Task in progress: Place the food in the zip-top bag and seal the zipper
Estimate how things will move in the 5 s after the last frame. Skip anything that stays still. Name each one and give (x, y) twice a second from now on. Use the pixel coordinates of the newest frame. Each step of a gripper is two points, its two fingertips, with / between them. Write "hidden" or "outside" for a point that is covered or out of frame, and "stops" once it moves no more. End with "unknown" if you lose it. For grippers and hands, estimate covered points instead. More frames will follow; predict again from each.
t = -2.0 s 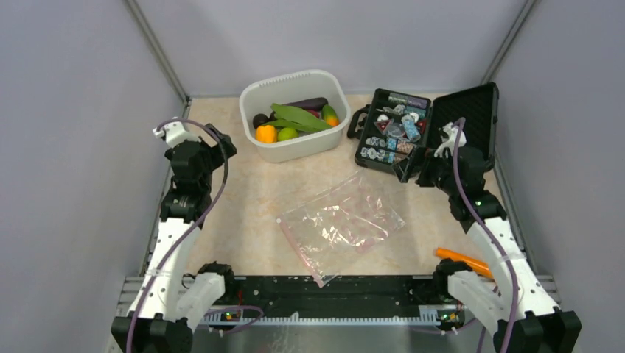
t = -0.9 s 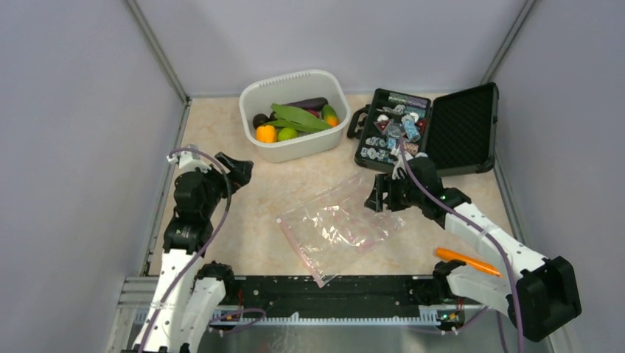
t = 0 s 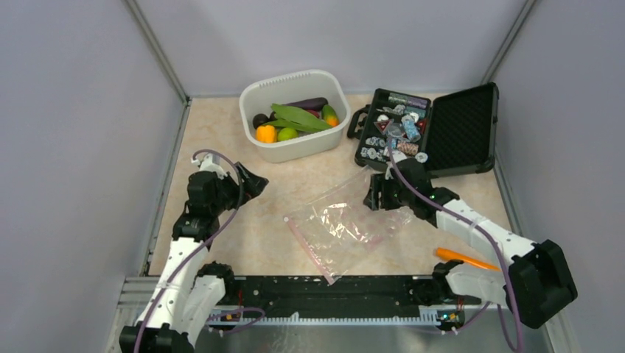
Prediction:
clear zip-top bag: (348, 223) (348, 223) (348, 223) (349, 223) (352, 221) (353, 220) (354, 220) (356, 220) (361, 217) (367, 211) (369, 210)
robot's left gripper: (246, 190)/(266, 180) (223, 192)/(243, 176) (212, 198)/(231, 180) (213, 199)/(232, 181) (219, 199)/(238, 182) (231, 199)/(250, 183) (217, 198)/(235, 181) (216, 202)/(234, 184) (221, 202)/(240, 185) (266, 198)/(284, 192) (309, 212)/(328, 217)
robot's right gripper: (364, 202)/(378, 200) (313, 238)/(321, 231) (301, 250)/(309, 242) (307, 247)/(310, 244) (310, 241)/(310, 241) (300, 227)/(314, 218) (296, 233)/(312, 221) (307, 231)/(312, 227) (315, 223)/(315, 223) (333, 194)/(333, 194) (333, 191)/(333, 191)

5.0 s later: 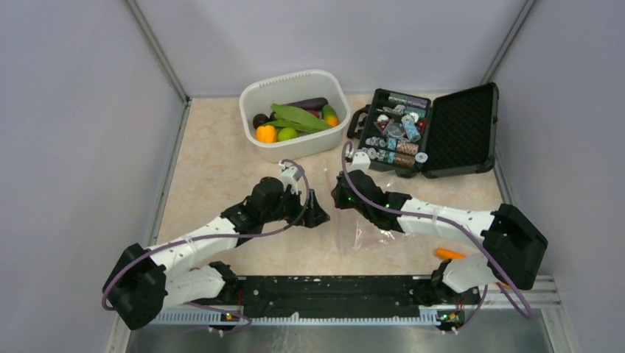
clear zip-top bag: (369, 210) (369, 210) (367, 210) (365, 210) (363, 210) (362, 205) (358, 201) (380, 202) (389, 204) (391, 204) (398, 205)
white plastic basket: (295, 115) (295, 115) (295, 115) (295, 115) (295, 115) (295, 115) (295, 115) (295, 115) (295, 115) (295, 116) (298, 130)
purple eggplant: (305, 104) (305, 104) (305, 104) (305, 104) (305, 104) (305, 104) (305, 104) (305, 104) (305, 104) (305, 106) (310, 119)
green leafy vegetable: (299, 118) (299, 118) (299, 118) (299, 118) (299, 118) (299, 118) (299, 118) (299, 118) (299, 118) (299, 120) (303, 135)
orange bell pepper: (266, 134) (266, 134) (266, 134) (266, 134) (266, 134) (266, 134) (266, 134) (266, 134) hidden (268, 136) (271, 151)
green lime: (287, 135) (287, 135) (287, 135) (287, 135) (287, 135) (287, 135) (287, 135) (287, 135) (287, 135) (288, 136) (291, 151)
green-orange mango: (330, 116) (330, 116) (330, 116) (330, 116) (330, 116) (330, 116) (330, 116) (330, 116) (330, 116) (330, 117) (334, 133)
red sweet potato: (312, 114) (312, 114) (312, 114) (312, 114) (312, 114) (312, 114) (312, 114) (312, 114) (312, 114) (312, 115) (315, 129)
robot's left gripper: (310, 212)/(329, 217) (312, 212)/(330, 215) (310, 212)/(326, 215) (322, 216)/(322, 216) (324, 203)/(324, 203) (320, 199)/(320, 199) (309, 190)/(310, 190) (312, 178)/(337, 185) (293, 128)/(318, 134) (303, 127)/(321, 133) (312, 157)/(325, 164)
robot's right gripper: (333, 192)/(333, 192) (332, 190)/(332, 190) (332, 189)/(332, 189) (332, 191)/(332, 191) (329, 194)/(332, 194) (335, 188)/(335, 188) (348, 191)/(348, 191) (364, 189)/(364, 189) (363, 189)/(363, 189) (364, 190)/(364, 190) (376, 190)/(376, 190)

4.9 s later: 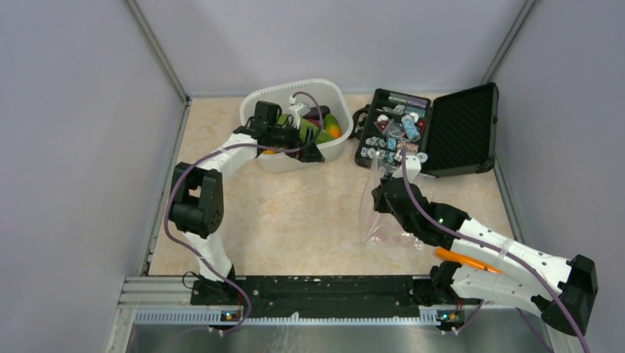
white plastic basket: (296, 125) (310, 165) stops
purple eggplant: (308, 114) (325, 153) hidden hidden hidden (326, 154) stops
green leafy vegetable: (302, 130) (314, 174) stops
orange bell pepper: (270, 145) (277, 192) hidden hidden hidden hidden hidden hidden hidden hidden hidden
green lime: (290, 145) (298, 194) (300, 196) (300, 196) (300, 196) hidden hidden hidden hidden (300, 196) (300, 196)
green-orange mango: (332, 127) (348, 174) (349, 176) (349, 176) (349, 176) hidden hidden hidden (349, 176) (349, 176) hidden
red sweet potato: (313, 124) (327, 165) hidden hidden hidden hidden hidden hidden hidden hidden hidden
robot's left gripper: (311, 153)/(324, 160) (332, 200)/(344, 210) (328, 167)/(345, 180) (346, 180)/(363, 195) (353, 182)/(369, 195) (361, 186)/(367, 190) (358, 181)/(358, 181) (355, 178)/(358, 180) (353, 180)/(371, 192) (359, 179)/(362, 181) (350, 170)/(355, 173)
robot's right gripper: (374, 190)/(374, 190) (388, 190)/(388, 190) (390, 194)/(390, 194) (379, 187)/(379, 187) (381, 184)/(381, 184) (384, 184)/(384, 184) (397, 186)/(397, 186) (403, 189)/(403, 189) (394, 187)/(394, 187) (391, 185)/(391, 185) (405, 186)/(405, 186)

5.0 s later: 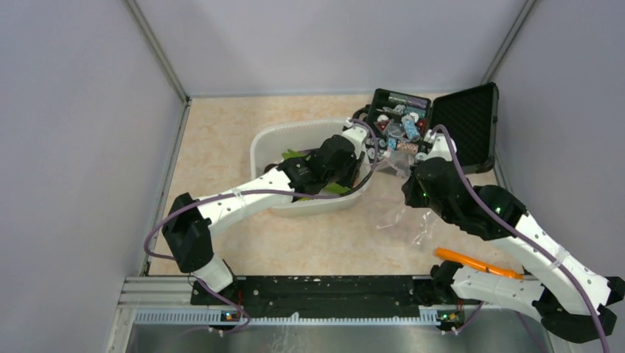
purple eggplant: (326, 154) hidden hidden (326, 154) (326, 154) (326, 154) (326, 150) (327, 151) (321, 135) (319, 131) (327, 147)
robot's left gripper: (351, 170)/(358, 174) (354, 169)/(371, 180) (339, 171)/(360, 187) (293, 151)/(316, 150) (305, 158)/(327, 151) (319, 136)/(337, 148) (321, 143)/(335, 158) (328, 150)/(335, 158) (319, 129)/(329, 138) (315, 122)/(326, 130) (319, 137)/(323, 144)
robot's right gripper: (404, 186)/(404, 186) (392, 185)/(392, 185) (389, 183)/(389, 183) (387, 183)/(387, 183) (386, 183)/(386, 183) (385, 182)/(385, 182) (385, 181)/(385, 181) (387, 182)/(387, 182) (387, 185)/(387, 185) (381, 184)/(381, 184) (374, 179)/(374, 179)

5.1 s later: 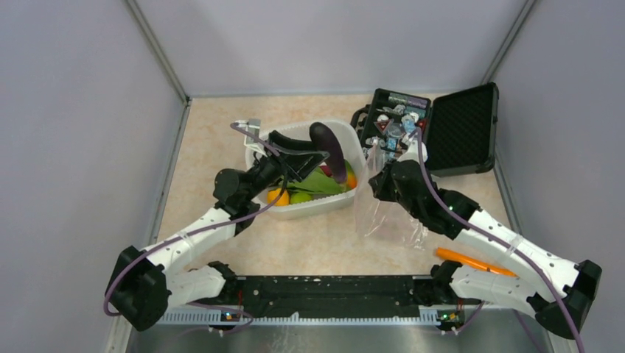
purple eggplant: (329, 152) (352, 169) (362, 179) (375, 195) (389, 210) stops
robot's left gripper: (326, 144)/(329, 152) (351, 160)/(353, 169) (360, 169)/(367, 181) (356, 164)/(370, 184) (341, 156)/(362, 175) (292, 148)/(320, 154) (295, 158)/(320, 152) (295, 165)/(315, 145) (297, 173)/(311, 151) (299, 184)/(310, 166) (297, 172)/(299, 170)
robot's right gripper: (371, 179)/(371, 179) (370, 177)/(370, 177) (377, 173)/(377, 173) (382, 175)/(382, 175) (389, 168)/(389, 168) (381, 177)/(381, 177) (383, 178)/(383, 178) (385, 177)/(385, 177) stops

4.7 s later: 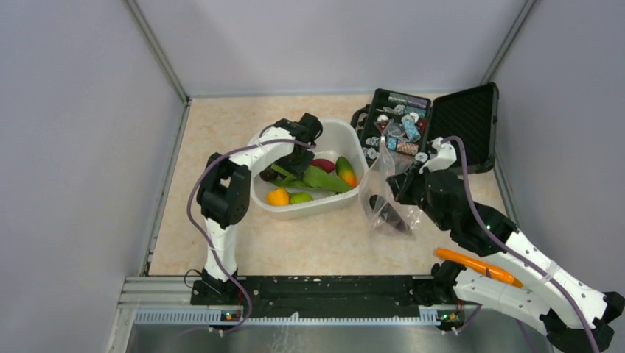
clear zip-top bag: (391, 193) (389, 193) (388, 193) (384, 190) (380, 188) (378, 188) (378, 190) (379, 197) stops
purple eggplant: (390, 215) (388, 215) (388, 214) (386, 210) (385, 208) (383, 208) (372, 211) (374, 221) stops
green leafy vegetable: (312, 178) (307, 169) (302, 159) (303, 151) (310, 148) (318, 144) (328, 140) (356, 167) (371, 184) (376, 187) (374, 191)
robot's left gripper: (300, 177)/(306, 168) (290, 158)/(292, 155) (285, 147)/(286, 145) (282, 131)/(284, 129) (300, 141)/(302, 139) (305, 133)/(307, 131) (327, 135)/(331, 133) (323, 147)/(356, 138) (309, 128)/(343, 133) (338, 164)/(358, 174) (346, 184)/(352, 188)
robot's right gripper: (389, 177)/(389, 177) (388, 177)/(388, 177) (385, 177)/(385, 177) (376, 173)/(376, 173) (366, 166)/(366, 166) (361, 167)/(361, 167) (363, 160)/(363, 160) (367, 157)/(367, 157) (370, 160)/(370, 160) (378, 161)/(378, 161) (373, 164)/(373, 164)

